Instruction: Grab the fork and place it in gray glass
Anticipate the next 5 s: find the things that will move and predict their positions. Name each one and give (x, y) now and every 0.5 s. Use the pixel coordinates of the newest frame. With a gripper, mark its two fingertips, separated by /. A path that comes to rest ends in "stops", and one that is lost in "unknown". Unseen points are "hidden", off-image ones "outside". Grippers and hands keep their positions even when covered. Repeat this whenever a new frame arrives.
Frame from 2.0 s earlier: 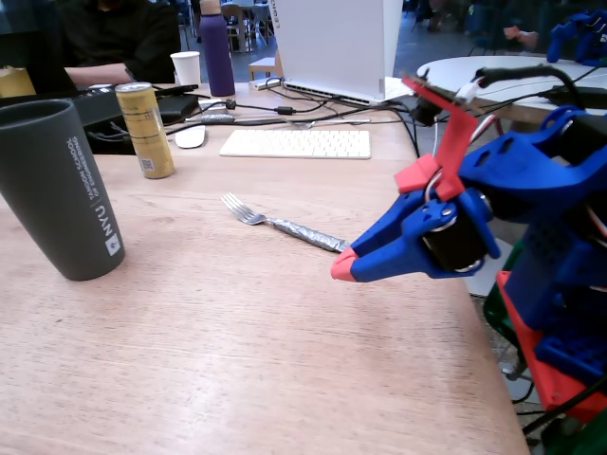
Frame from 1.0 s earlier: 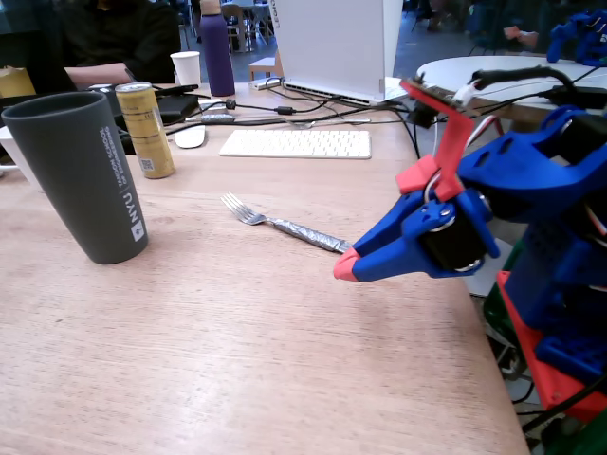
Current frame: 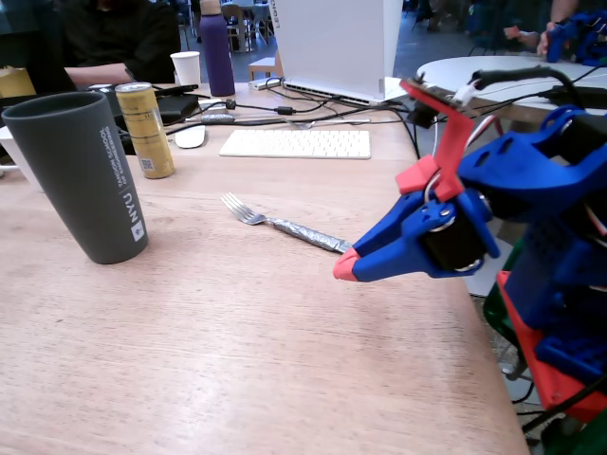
gripper: (338, 274)/(338, 274) (338, 267)/(338, 267) (286, 176)/(286, 176) (315, 150)/(315, 150) (295, 191)/(295, 191) (288, 210)/(288, 210) (299, 203)/(311, 194) (298, 204)/(310, 194) (300, 216)/(320, 198) (302, 226)/(322, 207) (303, 227)/(323, 208)

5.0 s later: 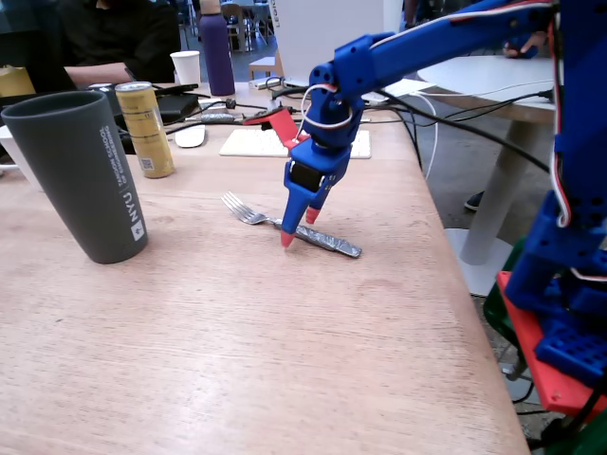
silver fork with taped handle: (292, 227) (294, 226) (284, 191) (229, 149) (158, 108) (65, 77) (13, 47) (40, 15) (46, 14) (39, 37) (38, 55)
gripper: (303, 227)/(323, 208) (306, 234)/(310, 229) (297, 208)/(302, 204) (258, 136)/(264, 132) (198, 128)/(204, 122) (36, 62)/(48, 57) outside outside outside (1, 16)/(15, 16) (6, 49)/(19, 48)

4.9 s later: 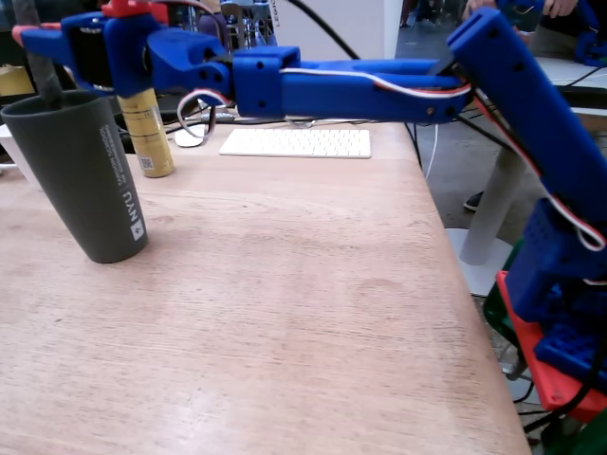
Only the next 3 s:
silver fork with taped handle: (37, 50) (44, 72) hidden hidden hidden hidden hidden
gripper: (1, 34)/(15, 33) (9, 57)/(27, 55) (13, 66)/(54, 60) outside (211, 41)/(232, 36) (272, 139)/(284, 123) (310, 240)/(314, 216)

